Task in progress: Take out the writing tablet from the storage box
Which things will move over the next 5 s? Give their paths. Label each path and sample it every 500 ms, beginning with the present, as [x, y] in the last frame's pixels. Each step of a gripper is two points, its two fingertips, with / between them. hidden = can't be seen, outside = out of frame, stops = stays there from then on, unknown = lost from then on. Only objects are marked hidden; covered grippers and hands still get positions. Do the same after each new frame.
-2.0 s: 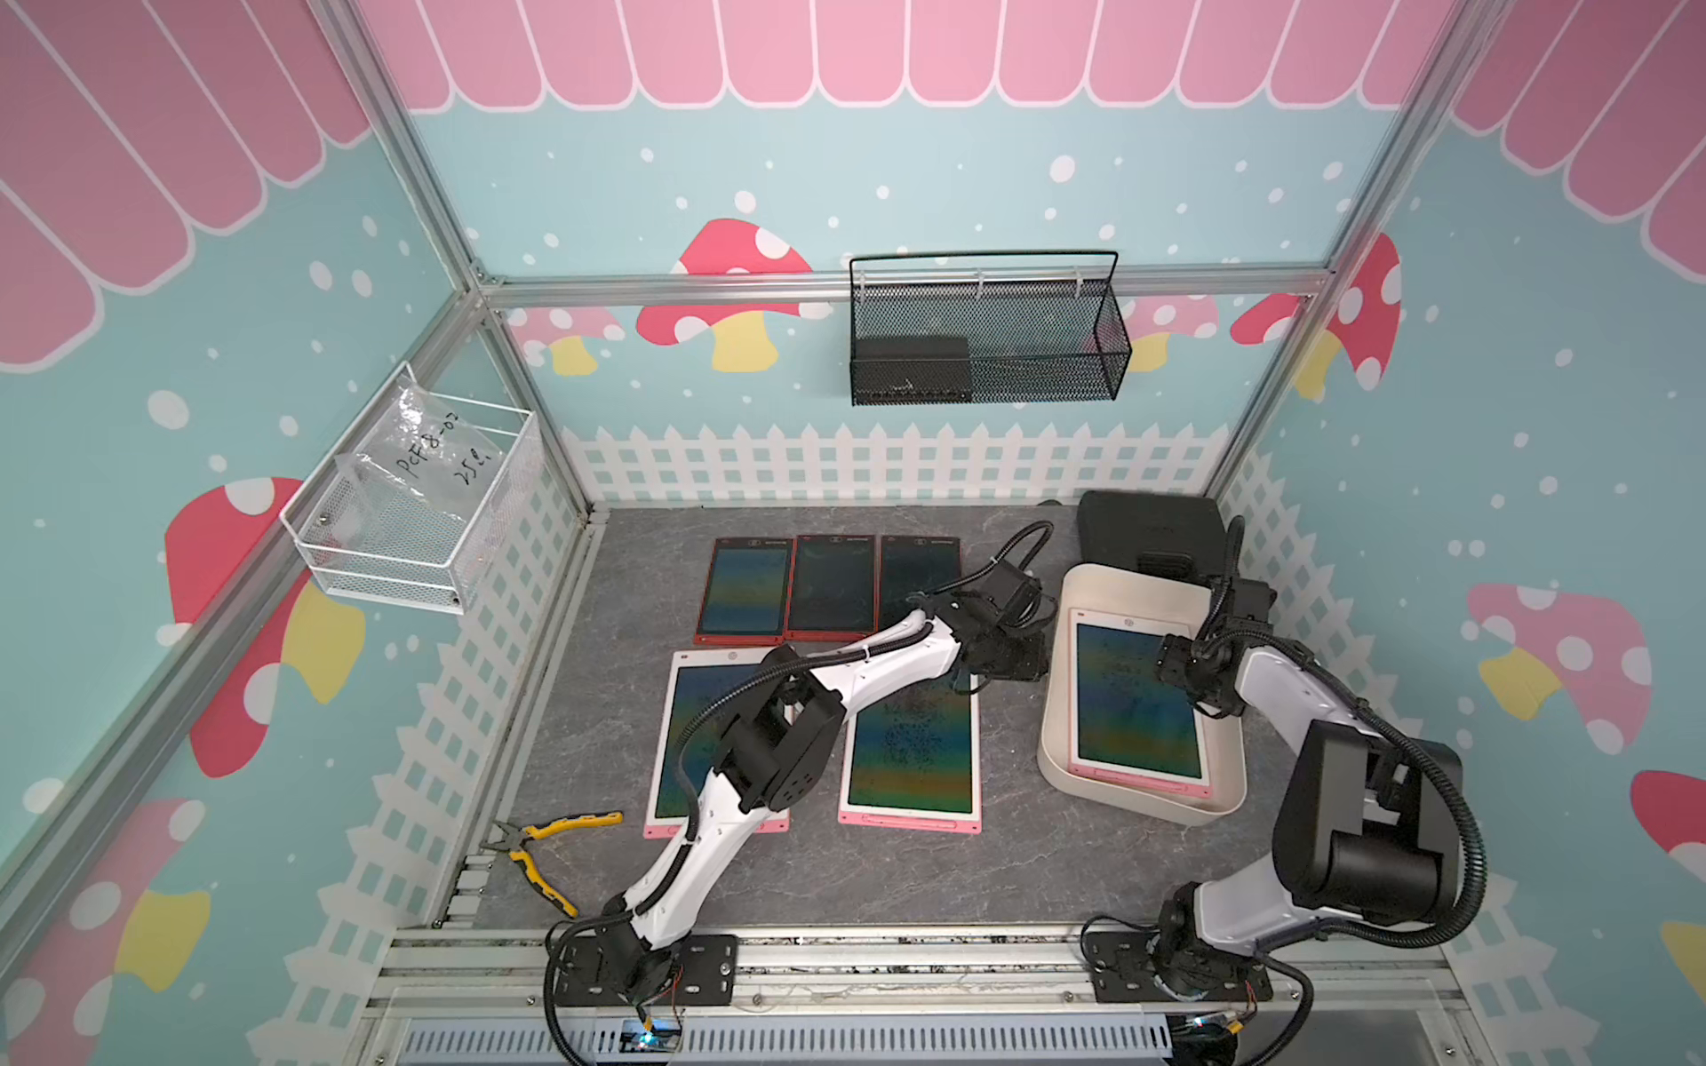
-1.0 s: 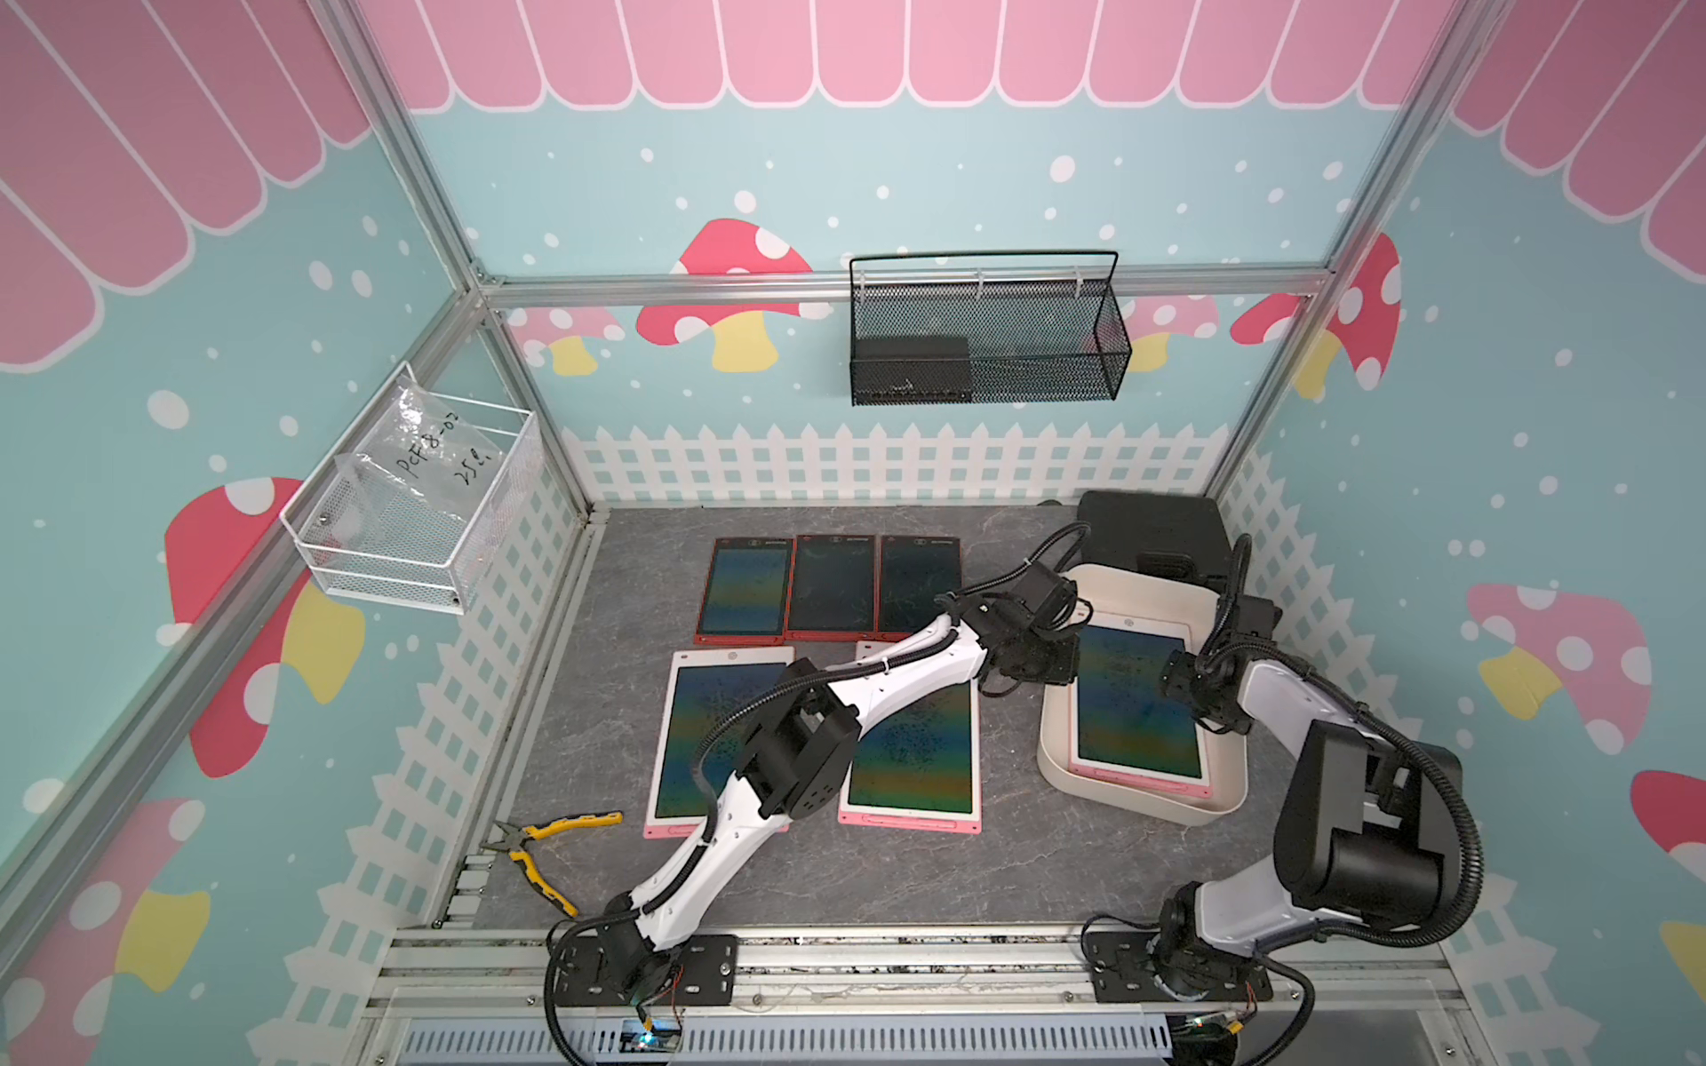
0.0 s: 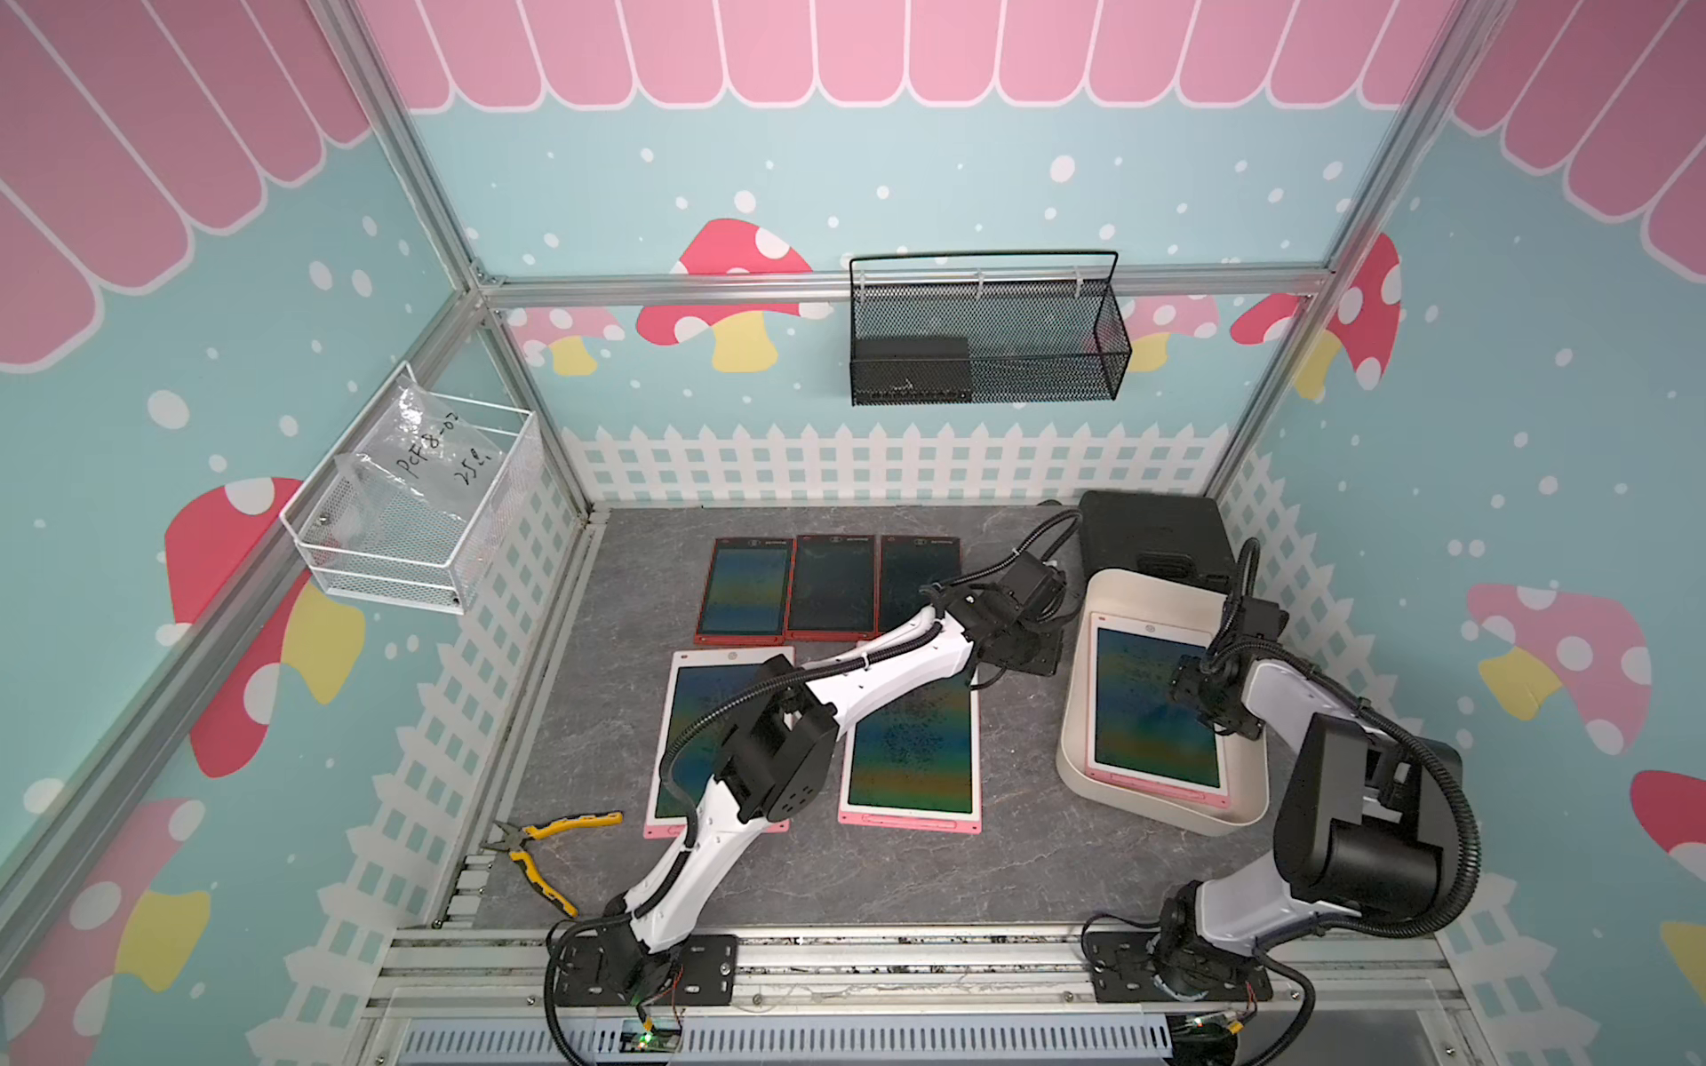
pink writing tablet: [1157, 709] [1157, 709] [1157, 709] [1152, 710] [1141, 713] [1135, 714] [1133, 714] [1117, 703] [1106, 693] [1107, 681] [1114, 672]
white storage box: [1165, 701] [1165, 701] [1165, 701] [1156, 702] [1142, 706] [1138, 709] [1136, 709] [1126, 698] [1123, 689] stops
robot's left gripper: [1036, 654]/[1057, 658] [1043, 669]/[1064, 673] [1067, 672]/[1089, 677] [1061, 686]/[1065, 687] [1048, 683]/[1048, 683] stops
robot's right gripper: [1180, 692]/[1234, 716] [1186, 682]/[1240, 708] [1183, 681]/[1237, 707] [1186, 679]/[1240, 705] [1186, 684]/[1239, 710] [1177, 696]/[1230, 721] [1159, 688]/[1209, 713] [1135, 671]/[1180, 694] [1137, 667]/[1176, 689] [1133, 649]/[1163, 669] [1141, 662]/[1153, 670]

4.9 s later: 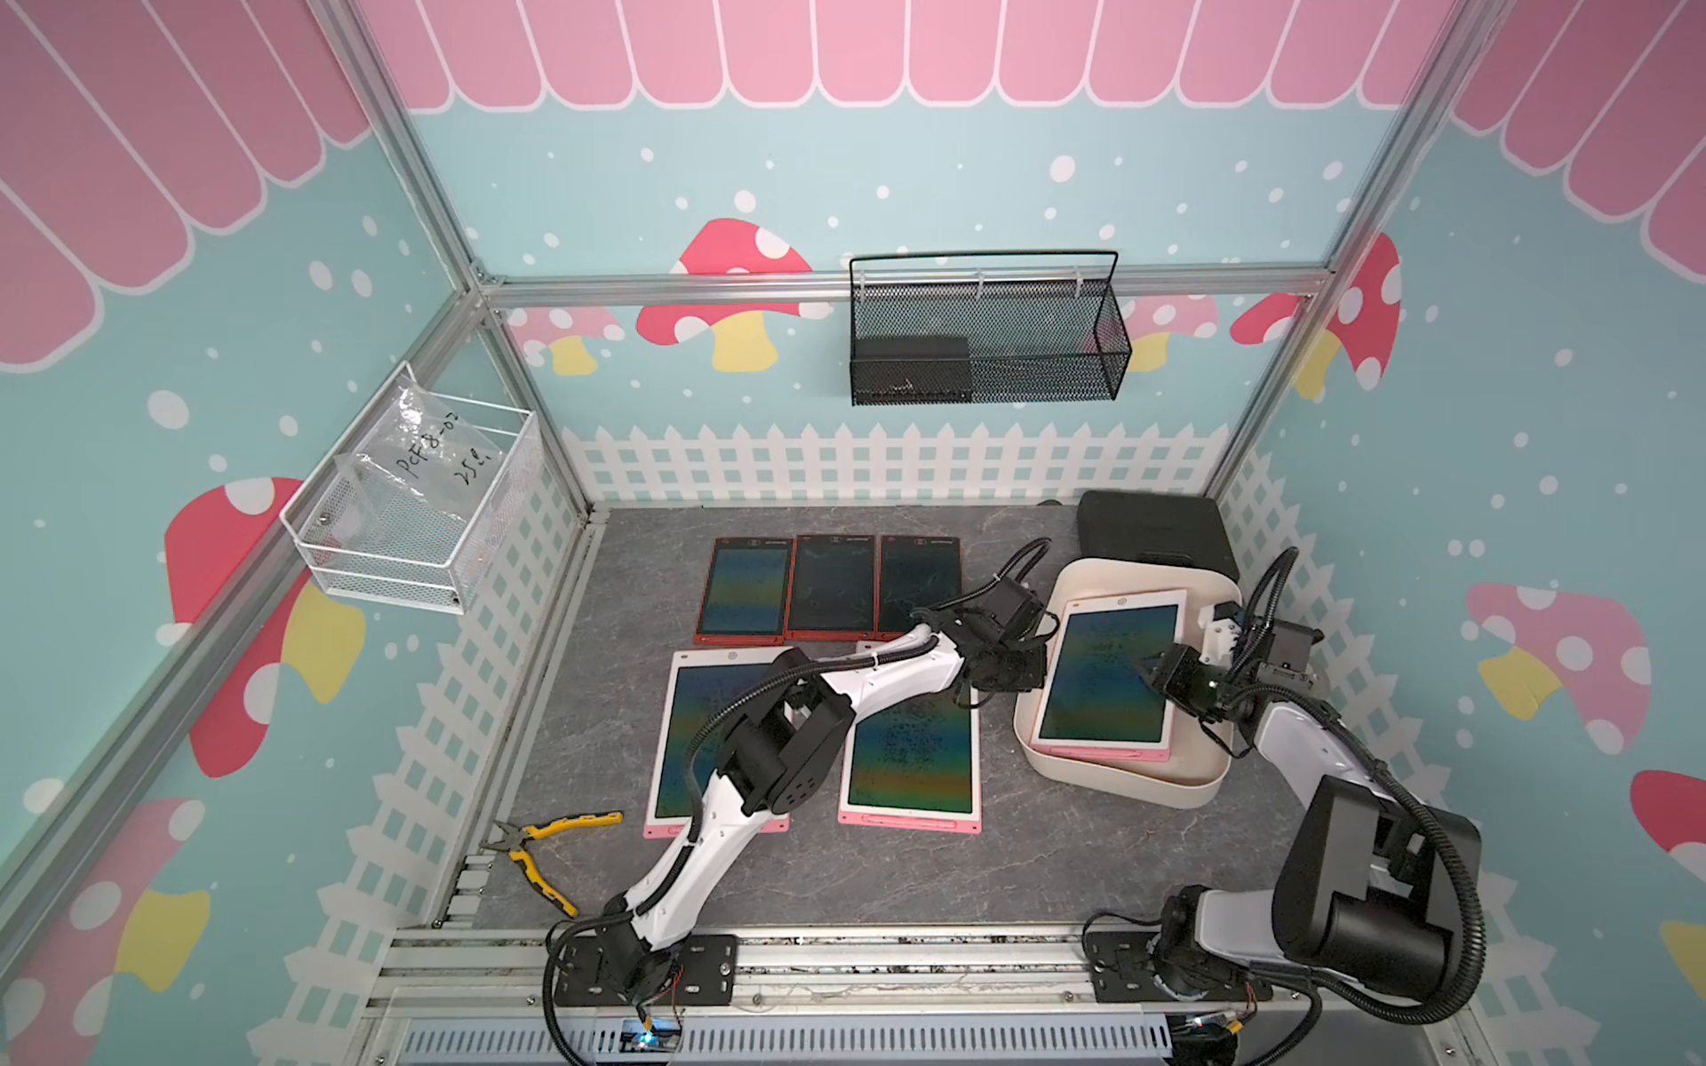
pink writing tablet: [1112, 674] [1123, 663] [1168, 647] [1208, 623] [1202, 616] [1191, 603] [1191, 596] [1190, 593] [1174, 599] [1111, 608] [1075, 640]
white storage box: [1127, 682] [1141, 684] [1148, 687] [1164, 704] [1176, 707] [1168, 709] [1168, 709] [1171, 709] [1186, 712] stops
robot's left gripper: [1037, 680]/[1037, 680] [1045, 684]/[1047, 684] [1052, 689]/[1058, 689] [1073, 694]/[1086, 694] [1082, 706]/[1094, 706] [1060, 686]/[1074, 687] [1056, 698]/[1064, 698] [1062, 716]/[1067, 717] [1067, 742]/[1072, 743] [1010, 725]/[1015, 726] [990, 730]/[994, 730]
robot's right gripper: [1137, 660]/[1152, 671] [1158, 647]/[1159, 648] [1202, 632]/[1203, 633] [1237, 609]/[1239, 610] [1232, 604]/[1234, 605] [1222, 589]/[1224, 590] [1225, 584]/[1227, 585] [1223, 580]/[1225, 581] [1208, 586]/[1210, 587] [1131, 593]/[1133, 594] [1101, 623]/[1103, 623]

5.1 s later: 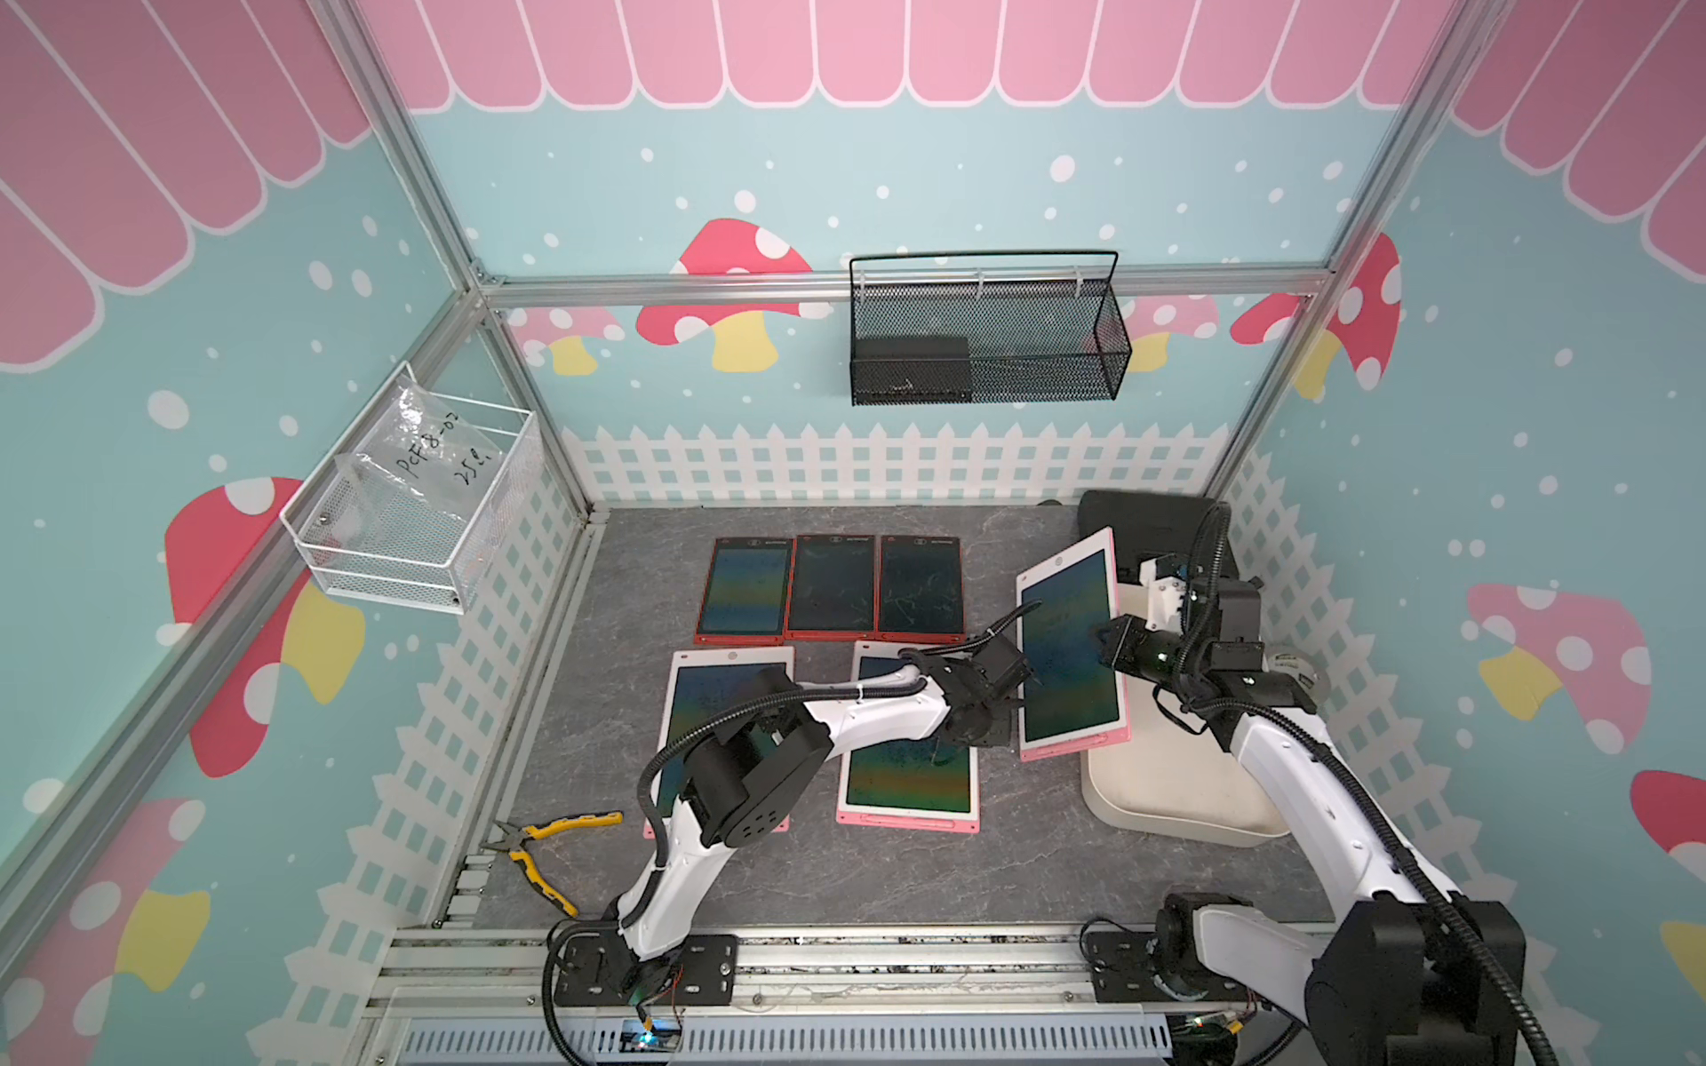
pink writing tablet: [1069, 648] [1044, 672] [1018, 696] [996, 714] [993, 714] [986, 715] [986, 721] stops
pink writing tablet: [909, 736] [889, 733] [873, 734] [860, 736] stops
robot's left gripper: [982, 729]/[985, 729] [958, 725]/[960, 724] [932, 723]/[933, 723] [928, 724]/[928, 724] [922, 728]/[923, 728] [917, 727]/[918, 727] [920, 712]/[921, 712] [909, 703]/[910, 703] [902, 700]/[902, 700] [895, 702]/[895, 702] [873, 697]/[874, 697]
robot's right gripper: [1091, 629]/[1092, 630] [1065, 653]/[1066, 654] [1039, 663]/[1040, 664] [1020, 694]/[1022, 695] [1015, 696]/[1017, 697] [1013, 699]/[1014, 700] [1015, 704]/[1020, 706] [1013, 709]/[1024, 713] [1020, 735]/[1042, 742] [1015, 722]/[1039, 728] [1009, 711]/[1047, 719]

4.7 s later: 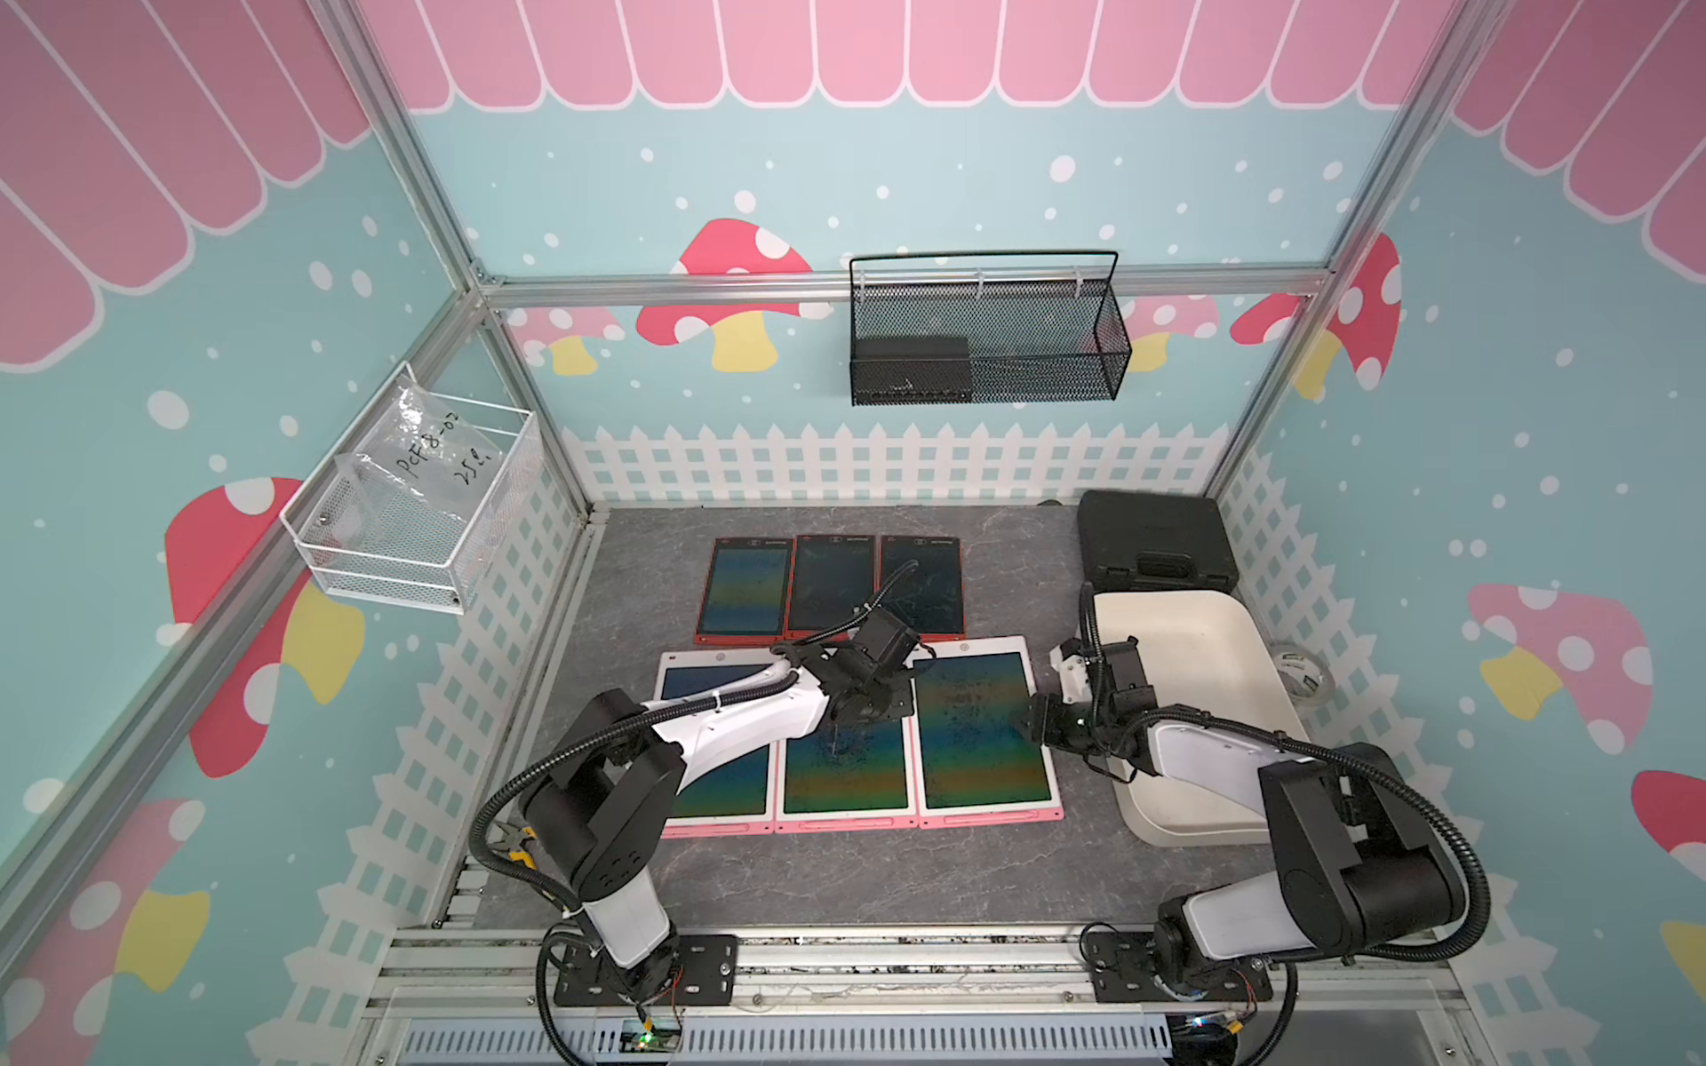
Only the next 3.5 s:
robot's left gripper: [891, 699]/[891, 699] [859, 672]/[861, 672] [678, 629]/[731, 610] [638, 661]/[712, 645] [631, 669]/[701, 658] [662, 649]/[727, 646] [657, 632]/[722, 625] [651, 635]/[715, 626]
robot's right gripper: [1013, 720]/[1038, 726] [1020, 713]/[1061, 720] [1048, 620]/[1100, 617] [1109, 619]/[1185, 624] [1111, 655]/[1187, 658] [1105, 662]/[1180, 663] [1101, 658]/[1173, 654] [1097, 645]/[1167, 640]

